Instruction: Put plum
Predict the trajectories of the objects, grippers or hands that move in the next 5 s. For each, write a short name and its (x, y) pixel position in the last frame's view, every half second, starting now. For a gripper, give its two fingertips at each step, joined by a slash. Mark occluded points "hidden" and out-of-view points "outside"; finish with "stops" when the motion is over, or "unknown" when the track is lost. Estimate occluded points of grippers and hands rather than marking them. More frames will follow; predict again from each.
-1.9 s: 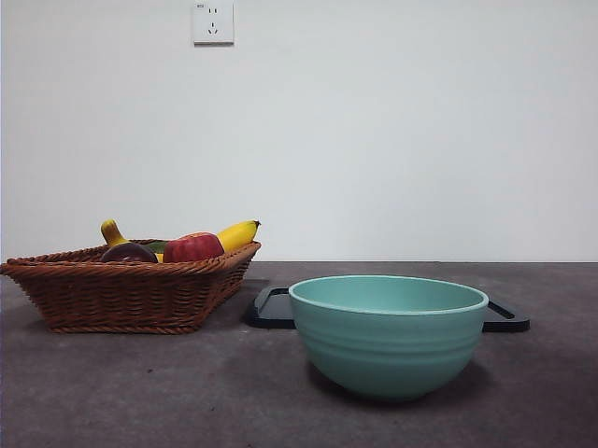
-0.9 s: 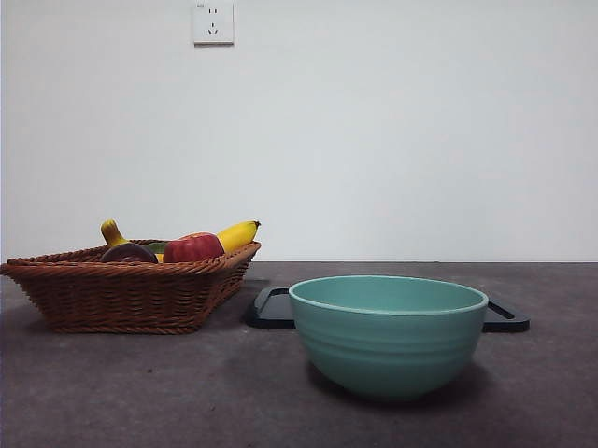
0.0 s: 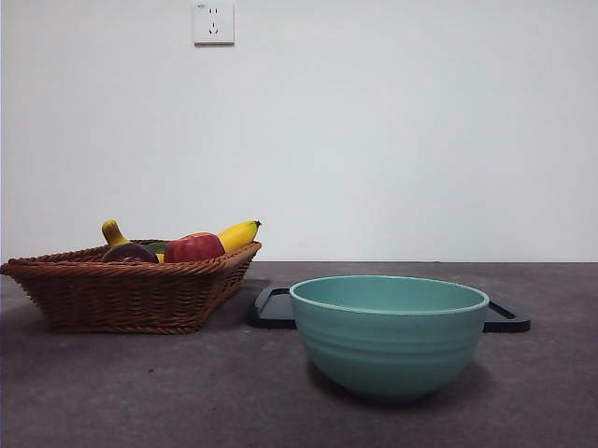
dark red plum: (130, 273) (130, 273) (130, 273) (130, 273) (130, 273) (133, 206) (244, 140) (363, 225) (387, 315) (392, 326) (394, 325)
left gripper: outside outside (6, 69)/(74, 26) (83, 185)/(147, 168) (96, 255)/(154, 247) (108, 213)/(163, 208) (220, 152)/(282, 133) (339, 232)/(407, 222) (363, 318)/(431, 326) (356, 289)/(423, 290) (301, 153)/(360, 138)

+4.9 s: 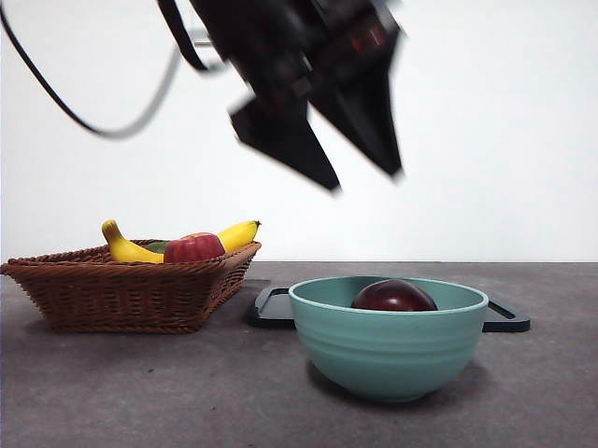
dark red plum: (394, 325) (394, 325) (394, 325) (394, 325) (394, 325) (397, 324) (396, 310) (386, 240) (385, 215) (378, 273) (377, 273)
teal bowl: (389, 337) (389, 337) (389, 337) (389, 337) (389, 337) (391, 336) (390, 323) (380, 252) (381, 223) (375, 282) (373, 283)
left gripper: (335, 189)/(398, 175) (168, 16)/(214, 1) (121, 102)/(164, 38) (104, 133)/(146, 51) stops
right gripper: outside outside outside (548, 103)/(596, 131) (475, 200)/(529, 224) (440, 278)/(474, 289) (438, 296)/(450, 297) (425, 231)/(435, 233) (421, 211)/(428, 213) (414, 268)/(422, 270) (404, 211)/(439, 218)

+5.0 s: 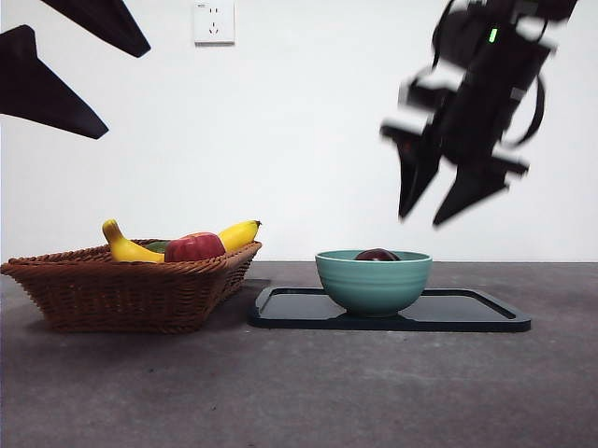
dark red plum: (377, 273) (377, 273) (377, 273) (377, 273) (377, 273) (377, 273) (377, 273) (377, 273) (375, 273) (374, 273) (381, 218)
left gripper: (103, 134)/(145, 52) (103, 134)/(145, 52) (103, 134)/(145, 52) (103, 134)/(145, 52) (104, 133)/(146, 51) (207, 135)/(253, 79) (297, 156)/(348, 125) (334, 238)/(385, 225) (351, 271)/(402, 265) (355, 277)/(402, 276) (361, 222)/(408, 225)
right gripper: (402, 218)/(436, 225) (462, 39)/(498, 57) (532, 41)/(567, 79) (553, 69)/(587, 108) stops

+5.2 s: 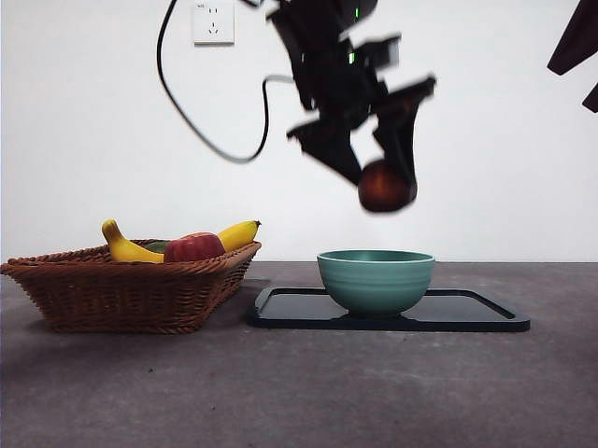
dark red plum: (385, 186) (264, 48) (163, 5) (117, 101) (134, 234) (134, 272) stops
left gripper: (365, 189)/(413, 193) (243, 51)/(290, 46) (140, 5)/(190, 4) (93, 102)/(149, 102) (114, 230)/(166, 231) (109, 256)/(159, 256) (91, 127)/(147, 112) (19, 108)/(62, 66) (0, 103)/(41, 54) stops
right gripper: (553, 70)/(588, 108) (553, 70)/(588, 108) (552, 70)/(587, 108) (553, 70)/(587, 108) (553, 70)/(588, 108) (553, 70)/(587, 108) (548, 67)/(582, 105) (548, 67)/(582, 105) (513, 63)/(552, 96) (453, 114)/(493, 134) (412, 222)/(449, 231)

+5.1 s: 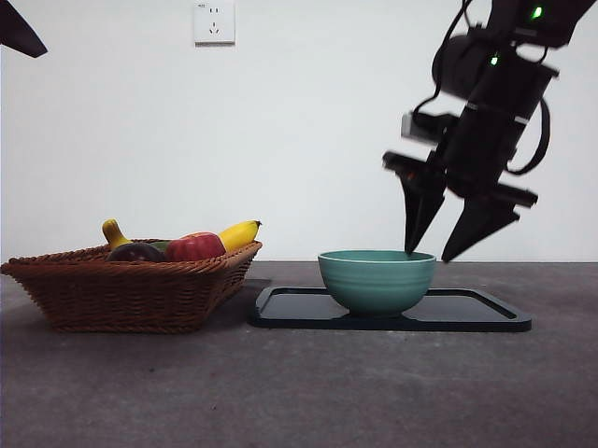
teal bowl: (377, 283) (376, 276) (387, 147) (376, 158) (381, 285) (381, 334) (377, 338) stops
left gripper: (0, 102)/(42, 53) (0, 103)/(41, 54) (0, 105)/(37, 56) (0, 105)/(37, 56) (0, 105)/(37, 56) (0, 105)/(37, 56) (0, 105)/(37, 56) (0, 105)/(37, 56) (19, 74)/(59, 36) (49, 27)/(93, 4) (54, 12)/(99, 0)
right gripper: (408, 254)/(445, 260) (415, 262)/(423, 264) (433, 133)/(442, 136) (428, 135)/(440, 138) (433, 255)/(446, 257) (422, 299)/(454, 301) (419, 153)/(462, 170) (456, 37)/(498, 80) (469, 14)/(509, 66) (459, 2)/(498, 53) (458, 0)/(496, 51)

